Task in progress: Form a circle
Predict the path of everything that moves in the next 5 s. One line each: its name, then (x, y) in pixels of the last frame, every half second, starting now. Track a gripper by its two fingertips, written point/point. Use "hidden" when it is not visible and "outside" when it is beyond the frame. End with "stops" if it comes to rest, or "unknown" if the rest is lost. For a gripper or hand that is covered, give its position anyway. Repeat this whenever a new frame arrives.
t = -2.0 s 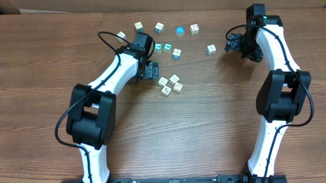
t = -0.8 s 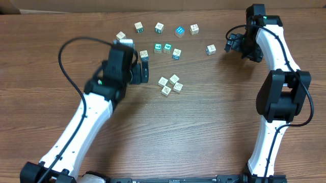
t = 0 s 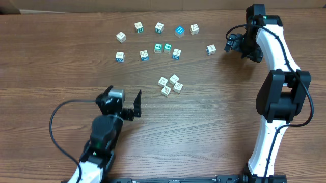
robot's left gripper: (112, 90)/(137, 93) (107, 99)/(133, 102) (100, 109)/(127, 111) (94, 108)/(121, 108) stops
robot's right gripper: (228, 50)/(250, 58) (228, 50)/(250, 58) (228, 50)/(250, 58) (228, 50)/(250, 58) (228, 50)/(250, 58) (228, 50)/(250, 58) (228, 50)/(250, 58) (228, 50)/(250, 58) (228, 50)/(250, 58) (226, 46)/(248, 54) (238, 17)/(264, 26)

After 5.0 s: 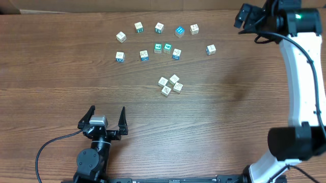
robot's right gripper: (238, 17)/(264, 26) (227, 12)/(257, 19) (226, 23)/(256, 28) (210, 58)/(235, 56) (210, 82)/(233, 78) (213, 94)/(235, 91) (213, 101)/(236, 98) (215, 105)/(237, 102) (216, 108)/(238, 105) (217, 109)/(240, 106) (219, 109)/(242, 106)

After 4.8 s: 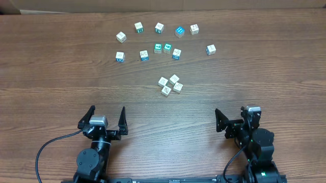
robot's right gripper: (218, 111)/(241, 108) (220, 108)/(243, 104) (224, 105)/(249, 100) stops

